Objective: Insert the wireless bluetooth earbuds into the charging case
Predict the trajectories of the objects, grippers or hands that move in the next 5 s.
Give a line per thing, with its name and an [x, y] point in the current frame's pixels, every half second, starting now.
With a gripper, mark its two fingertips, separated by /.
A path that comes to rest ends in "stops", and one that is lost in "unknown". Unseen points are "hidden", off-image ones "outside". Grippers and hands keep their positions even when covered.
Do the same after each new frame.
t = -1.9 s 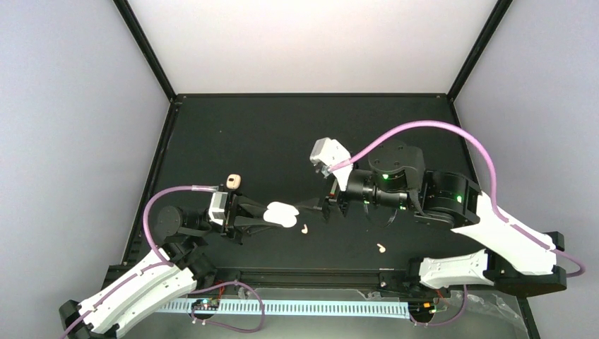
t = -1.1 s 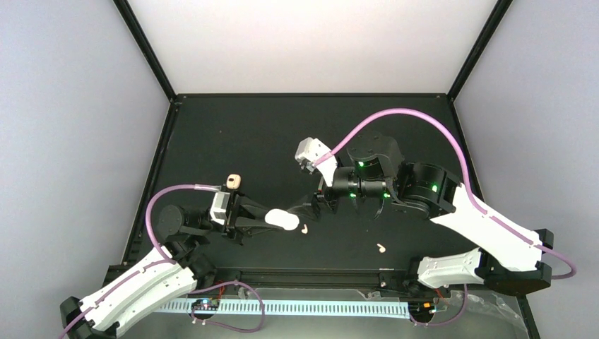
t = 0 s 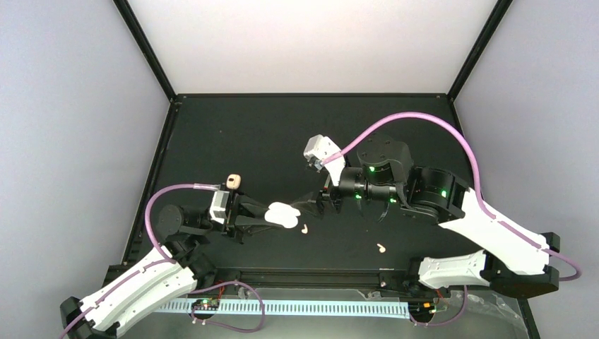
right gripper: [289, 204]/[293, 208] [289, 207]/[292, 211] [288, 210]/[292, 213] [286, 208]/[290, 212] [288, 204]/[292, 208] [286, 213]/[290, 215] [283, 209]/[287, 212] [289, 201]/[292, 208] [303, 197]/[302, 222] [289, 209]/[291, 235] [290, 208]/[292, 235]

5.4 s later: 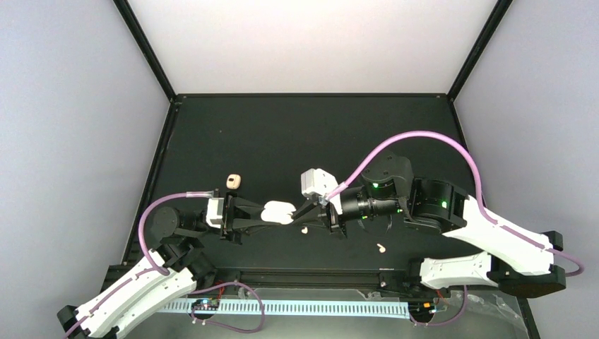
white charging case: [278, 213] [277, 212] [278, 210] [278, 209] [279, 212] [279, 215] [281, 215] [282, 208] [283, 199] [278, 193] [293, 166]
left gripper: [278, 211]/[281, 223] [278, 211]/[281, 223] [278, 209]/[281, 221] [278, 208]/[282, 220] [278, 211]/[281, 223] [278, 213]/[280, 225] [280, 210]/[282, 222] [281, 204]/[284, 215] [281, 195]/[284, 206] [277, 189]/[282, 198] [292, 161]/[298, 167]
right gripper: [291, 216]/[293, 223] [287, 214]/[287, 222] [287, 209]/[287, 220] [290, 206]/[288, 219] [301, 180]/[295, 200] [290, 189]/[297, 195] [287, 201]/[291, 205] [285, 197]/[288, 201] [280, 195]/[284, 201] [290, 186]/[294, 194] [319, 185]/[324, 195]

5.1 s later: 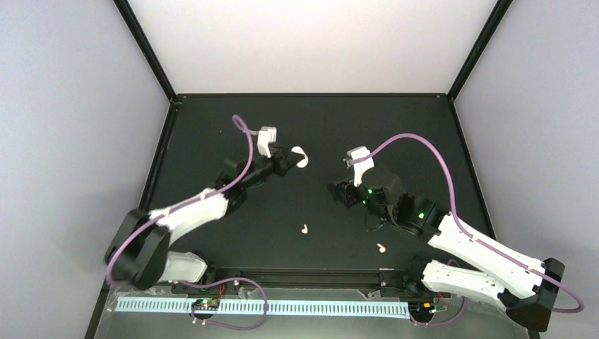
white charging case: [299, 156] [302, 161] [305, 166] [308, 172] [308, 173] [309, 174] [309, 171] [310, 165] [312, 163] hidden [313, 163]
left gripper: [298, 152]/[304, 157] [301, 153]/[307, 159] [305, 156]/[309, 162] [308, 158]/[312, 166] [279, 161]/[285, 167] [250, 163]/[257, 169] [245, 165]/[253, 171] [244, 167]/[252, 172] [243, 168]/[250, 174] [235, 170]/[243, 177] [234, 170]/[240, 181]
right gripper: [328, 185]/[334, 197] [327, 188]/[333, 200] [325, 188]/[330, 200] [322, 187]/[328, 199] [311, 178]/[320, 191] [299, 169]/[313, 183] [299, 166]/[312, 180] [299, 161]/[311, 175] [304, 161]/[315, 174] [306, 165]/[318, 180] [308, 181]/[309, 194]

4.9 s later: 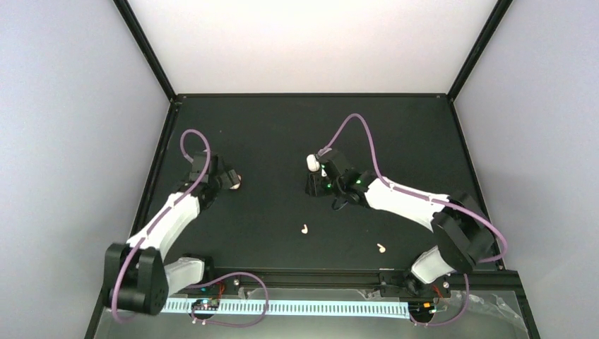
beige charging case: [234, 181] [234, 181] [234, 181] hidden hidden hidden hidden hidden [294, 187] [305, 193] [305, 194]
left gripper: [232, 172]/[239, 183] [242, 165]/[248, 176] [248, 167]/[254, 179] [243, 168]/[248, 182] [222, 174]/[226, 189] [218, 177]/[222, 193] [221, 179]/[223, 195] [232, 182]/[231, 197] [262, 186]/[259, 197] [289, 187]/[292, 195] [299, 190]/[299, 200]
right gripper: [307, 181]/[308, 194] [313, 181]/[314, 192] [311, 180]/[313, 191] [285, 180]/[288, 192] [238, 178]/[245, 190] [227, 177]/[235, 188] [238, 181]/[248, 193] [267, 189]/[275, 198] [291, 187]/[297, 195] [303, 192]/[308, 201] [303, 195]/[306, 204]

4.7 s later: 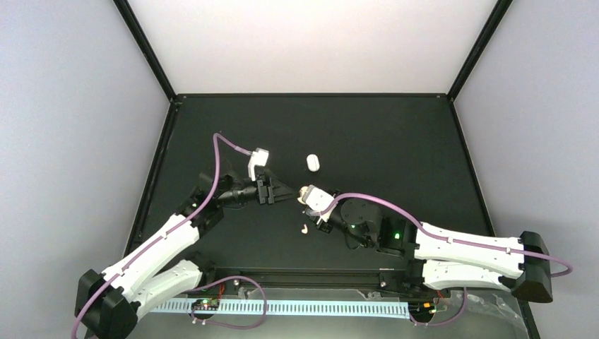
beige charging case: [306, 195] [305, 193] [303, 190] [298, 188] [289, 196] [286, 207] [285, 209] [281, 209] [277, 209] [274, 209] [273, 211]
left gripper: [295, 189]/[296, 197] [300, 191]/[300, 201] [300, 188]/[300, 197] [296, 186]/[298, 195] [289, 193]/[293, 203] [287, 204]/[290, 215] [284, 205]/[288, 217] [281, 206]/[285, 218] [277, 208]/[282, 219] [274, 210]/[278, 220] [273, 212]/[276, 222]
right gripper: [304, 194]/[308, 202] [302, 194]/[305, 204] [303, 191]/[302, 204] [310, 185]/[303, 206] [319, 180]/[305, 214] [307, 188]/[299, 219] [299, 189]/[290, 214] [301, 199]/[295, 220] [304, 210]/[302, 227] [308, 221]/[309, 234] [299, 225]/[305, 237]

